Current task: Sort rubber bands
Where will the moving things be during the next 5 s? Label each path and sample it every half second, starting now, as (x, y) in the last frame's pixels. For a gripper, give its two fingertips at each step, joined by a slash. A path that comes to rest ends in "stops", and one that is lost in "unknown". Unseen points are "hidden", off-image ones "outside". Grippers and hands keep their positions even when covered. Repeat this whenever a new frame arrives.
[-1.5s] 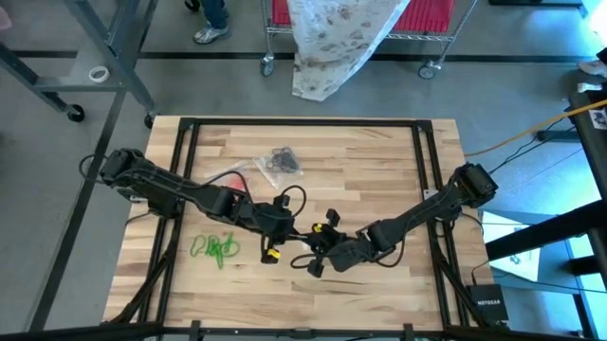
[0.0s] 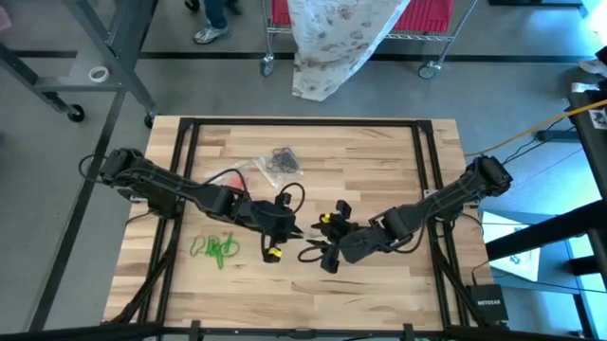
clear plastic zip bag: (302, 238) (300, 237) (298, 237) (294, 235) (289, 233) (288, 234) (289, 240) (292, 249) (294, 255) stops
robot's left gripper: (302, 234)/(302, 236) (303, 234)/(302, 236) (302, 233)/(301, 236) (293, 233)/(292, 235) (272, 230)/(272, 232) (279, 226)/(278, 231) (276, 213)/(276, 224) (281, 222)/(280, 232) (281, 231)/(279, 241) stops
robot's right gripper: (308, 239)/(312, 227) (302, 238)/(305, 230) (305, 232)/(305, 231) (306, 231)/(306, 231) (308, 231)/(308, 231) (308, 231)/(308, 231) (302, 233)/(302, 233) (297, 245)/(297, 245) stops

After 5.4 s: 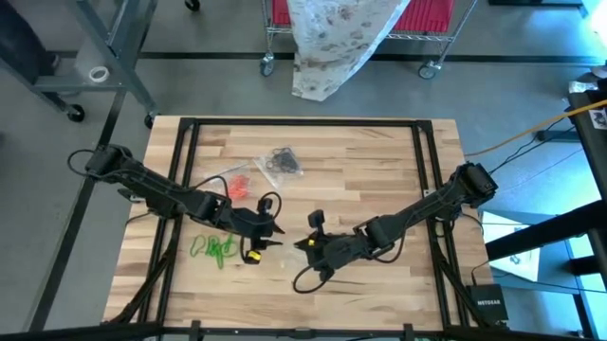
clear plastic zip bag: (293, 256) (287, 248) (284, 223) (282, 221) (280, 220) (278, 215) (276, 209) stops
robot's left gripper: (284, 233)/(283, 243) (284, 234)/(284, 234) (278, 203)/(278, 203) (280, 207)/(280, 207) (280, 207)/(280, 207) (275, 191)/(275, 191) (274, 187)/(274, 187) (272, 192)/(272, 192) (275, 198)/(275, 198) (277, 198)/(277, 198) (276, 191)/(276, 191)
robot's right gripper: (296, 244)/(296, 244) (290, 238)/(290, 238) (284, 222)/(284, 211) (281, 213)/(280, 206) (285, 212)/(285, 211) (284, 226)/(284, 226) (286, 237)/(286, 237) (282, 221)/(283, 221) (274, 223)/(275, 211) (280, 223)/(280, 212) (280, 234)/(279, 222)

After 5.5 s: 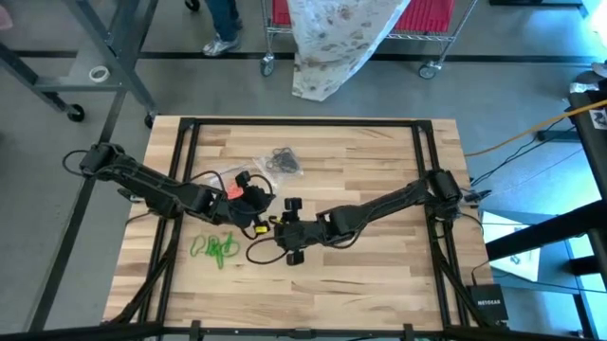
robot's left gripper: (276, 195)/(276, 195) (265, 207)/(265, 207) (270, 214)/(270, 214) (270, 216)/(270, 216) (264, 212)/(265, 219) (268, 219)/(269, 227) (271, 212)/(273, 219) (270, 211)/(273, 216) (268, 209)/(271, 214) (268, 215)/(271, 221) (259, 216)/(261, 223)
robot's right gripper: (276, 236)/(275, 224) (279, 236)/(279, 222) (273, 231)/(275, 218) (276, 220)/(277, 216) (278, 212)/(278, 212) (276, 212)/(276, 212) (275, 212)/(275, 212) (275, 212)/(275, 212) (275, 212)/(275, 212) (276, 201)/(276, 201) (278, 205)/(278, 205)

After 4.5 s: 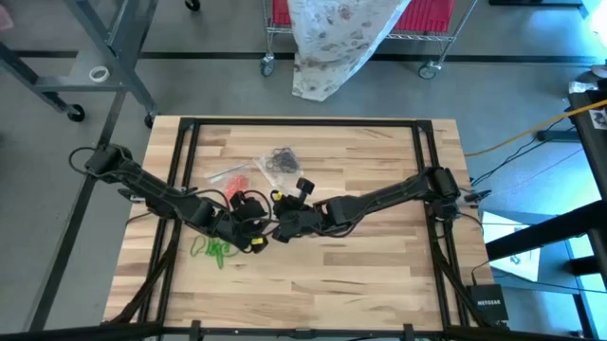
clear plastic zip bag: (269, 213) (264, 214) (262, 214) (261, 216) (261, 217) (260, 221) (260, 225) (260, 225) (260, 225) (260, 224) (262, 220)
green rubber band: (230, 247) (230, 247) hidden hidden hidden (243, 237) (250, 229) (252, 225) hidden hidden hidden
robot's left gripper: (268, 215)/(271, 221) (259, 216)/(261, 223) (234, 243)/(236, 250) (234, 243)/(235, 249) (238, 243)/(239, 247) (249, 239)/(249, 239) (255, 217)/(255, 217) (253, 216)/(253, 217) (252, 222)/(252, 222) (252, 222)/(253, 232) (228, 243)/(231, 252)
robot's right gripper: (276, 201)/(276, 201) (278, 205)/(278, 205) (278, 210)/(278, 210) (275, 214)/(275, 214) (273, 214)/(273, 214) (270, 224)/(270, 224) (263, 228)/(263, 228) (260, 226)/(260, 226) (259, 225)/(259, 225) (259, 224)/(259, 224) (271, 213)/(271, 213)

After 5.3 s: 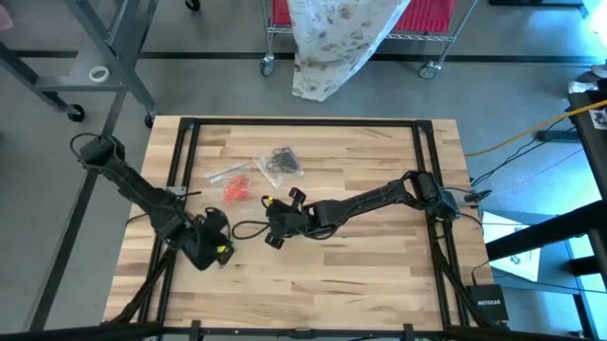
clear plastic zip bag: (263, 218) (262, 218) (262, 219) (262, 220) (262, 220) (262, 220) (262, 220) (261, 222) (259, 227) (258, 232) (258, 232)
robot's left gripper: (227, 238)/(232, 243) (229, 234)/(235, 238) (232, 232)/(234, 235) (243, 238)/(243, 238) (243, 238)/(243, 238) (234, 230)/(238, 239) (234, 236)/(239, 244) (237, 244)/(238, 245) (254, 226)/(254, 226) (257, 226)/(257, 226) (247, 230)/(247, 230)
robot's right gripper: (271, 212)/(271, 212) (272, 213)/(272, 213) (272, 213)/(272, 213) (272, 217)/(272, 217) (272, 221)/(272, 221) (273, 220)/(273, 220) (273, 219)/(273, 219) (273, 219)/(273, 219) (268, 226)/(268, 226) (253, 229)/(253, 229) (251, 229)/(251, 229)

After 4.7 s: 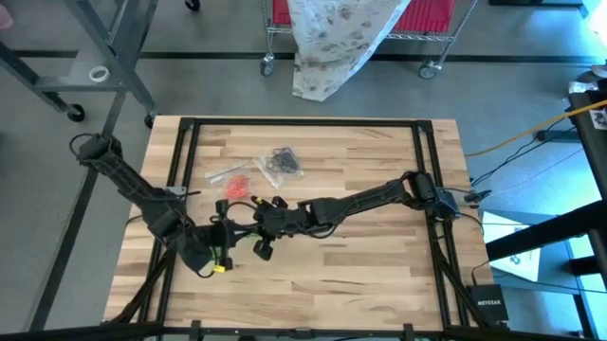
clear plastic zip bag: (257, 234) (259, 230) (260, 227) (263, 221) (263, 221) (262, 223) (259, 229) (257, 234) stops
green rubber band: (213, 249) (213, 249) (213, 249) (213, 249) (213, 249) (217, 252) (233, 245) (245, 239) (250, 239) stops
robot's left gripper: (254, 230)/(254, 230) (247, 229)/(247, 233) (229, 232)/(229, 243) (206, 250)/(209, 259) (205, 247)/(208, 255) (207, 252)/(207, 252) (225, 245)/(225, 246) (240, 235)/(240, 236) (241, 240)/(241, 241) (240, 237)/(240, 238) (237, 227)/(237, 239)
robot's right gripper: (251, 229)/(251, 229) (251, 229)/(251, 229) (254, 228)/(254, 228) (277, 217)/(277, 217) (276, 219)/(276, 219) (276, 219)/(276, 219) (263, 230)/(263, 230) (254, 235)/(254, 235) stops

